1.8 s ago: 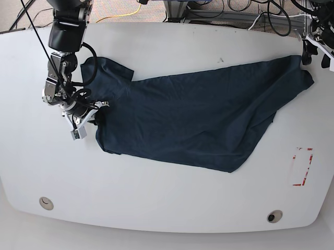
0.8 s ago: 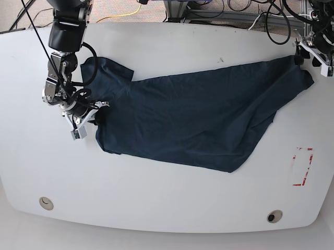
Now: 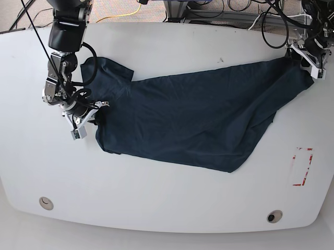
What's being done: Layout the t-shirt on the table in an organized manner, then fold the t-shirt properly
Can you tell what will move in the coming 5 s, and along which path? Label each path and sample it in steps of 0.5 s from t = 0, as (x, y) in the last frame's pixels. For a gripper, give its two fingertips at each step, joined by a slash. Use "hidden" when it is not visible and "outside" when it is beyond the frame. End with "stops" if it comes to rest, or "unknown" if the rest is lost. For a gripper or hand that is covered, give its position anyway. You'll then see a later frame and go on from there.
dark blue t-shirt: (191, 113) (190, 112) (188, 113) (184, 118) (184, 124) (185, 130) (185, 146) (184, 172) (168, 174) (151, 176) (134, 179)
robot's left gripper: (302, 67)/(288, 66) (288, 69)/(287, 69) (294, 74)/(294, 73) (306, 112)/(305, 112) (310, 131)/(307, 131) (313, 143)/(310, 142) (324, 170)/(321, 170) (325, 213)/(322, 213) outside outside outside
robot's right gripper: (103, 124)/(102, 124) (103, 124)/(102, 124) (103, 124)/(102, 124) (103, 124)/(102, 124) (103, 124)/(102, 124) (102, 126)/(101, 126) (94, 156)/(93, 156) (68, 187)/(66, 187) (45, 222)/(44, 222) (44, 247)/(43, 247) (46, 234)/(45, 235)

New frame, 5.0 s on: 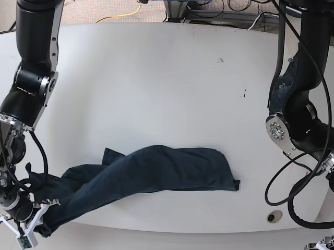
dark blue t-shirt: (134, 179) (136, 175) (138, 170) stops
robot's left gripper: outside (301, 220)/(296, 219) (282, 169)/(261, 164) (243, 153)/(225, 148) (213, 155)/(197, 153) (198, 156)/(183, 155) (212, 166)/(195, 164) (218, 157)/(202, 157) (211, 157)/(195, 160) (202, 161)/(187, 164) (194, 165)/(191, 165)
robot's right gripper: (46, 234)/(45, 235) (60, 201)/(59, 201) (60, 198)/(59, 198) (60, 197)/(59, 197) (62, 194)/(61, 195) stops

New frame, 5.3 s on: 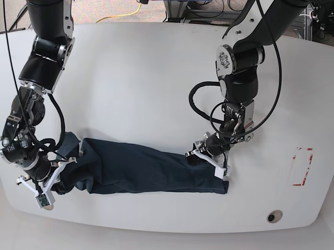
dark blue t-shirt: (138, 169) (140, 167) (161, 159) (166, 184) (160, 203) (149, 214) (160, 218) (160, 213) (161, 185) (164, 151) (163, 132)
robot's left gripper: (193, 165)/(192, 165) (213, 172)/(213, 172) (252, 190)/(251, 190) (273, 236)/(273, 236) outside outside outside outside (286, 239)/(285, 239) (279, 166)/(278, 166) (281, 123)/(281, 123)
robot's right gripper: (63, 192)/(62, 192) (63, 189)/(62, 190) (63, 189)/(62, 190) (53, 209)/(52, 209) (37, 232)/(36, 232) (29, 237)/(28, 237) (32, 249)/(30, 249) (27, 244)/(26, 244) (41, 200)/(40, 201) (60, 155)/(59, 155) (60, 125)/(59, 125)

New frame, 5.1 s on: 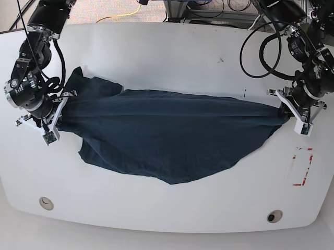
dark blue t-shirt: (163, 128) (170, 137) (169, 142) (171, 146) (175, 149) (179, 154) stops
robot's left gripper: (282, 121)/(282, 120) (278, 153)/(277, 153) (278, 164)/(277, 164) (277, 160)/(277, 160) (283, 172)/(283, 172) (303, 178)/(285, 180) (311, 175)/(288, 177) (288, 143)/(265, 143) (272, 134)/(251, 136) (272, 127)/(256, 134) (273, 132)/(260, 142)
robot's right gripper: (58, 124)/(57, 124) (73, 139)/(72, 139) (82, 147)/(81, 148) (82, 148)/(81, 148) (82, 161)/(81, 161) (88, 174)/(87, 174) (88, 175)/(87, 175) (89, 168)/(89, 169) stops

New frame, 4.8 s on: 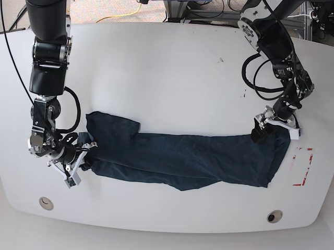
dark blue t-shirt: (181, 155) (181, 155) (181, 155) (181, 155) (181, 155) (181, 155) (181, 155) (181, 156) (180, 157) (178, 158) (190, 165)
robot's left gripper: (271, 130)/(257, 139) (274, 135)/(263, 146) (279, 125)/(267, 136) (280, 130)/(268, 143) (272, 138)/(262, 151) (269, 139)/(259, 152) (266, 140)/(261, 146) (269, 143)/(269, 143) (277, 148)/(277, 149) (280, 174)/(280, 174) (290, 210)/(290, 210)
robot's right gripper: (89, 166)/(88, 167) (89, 166)/(88, 166) (88, 166)/(87, 166) (89, 166)/(88, 167) (89, 166)/(88, 166) (88, 166)/(88, 166) (88, 166)/(88, 166) (88, 166)/(87, 167) (88, 167)/(87, 168) (78, 183)/(77, 183) (63, 196)/(62, 197)

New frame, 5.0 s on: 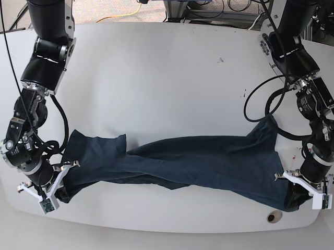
dark blue t-shirt: (190, 165) (196, 199) (182, 202) (169, 205) (159, 183) (152, 152) (156, 133) (164, 117) (172, 106) (174, 104) (175, 104)
robot's left gripper: (290, 210)/(290, 210) outside outside outside (293, 244)/(292, 244) (281, 171)/(281, 171) (281, 120)/(280, 120) (288, 88)/(288, 88) (295, 68)/(295, 68) (303, 67)/(302, 66) (304, 68)/(303, 68)
robot's right gripper: (63, 196)/(62, 197) (47, 235)/(46, 235) outside (22, 246)/(21, 246) (31, 201)/(30, 201) (48, 147)/(47, 147) (53, 108)/(52, 108) (63, 81)/(62, 81) (69, 63)/(68, 63) (73, 59)/(72, 60) (73, 60)/(72, 60)

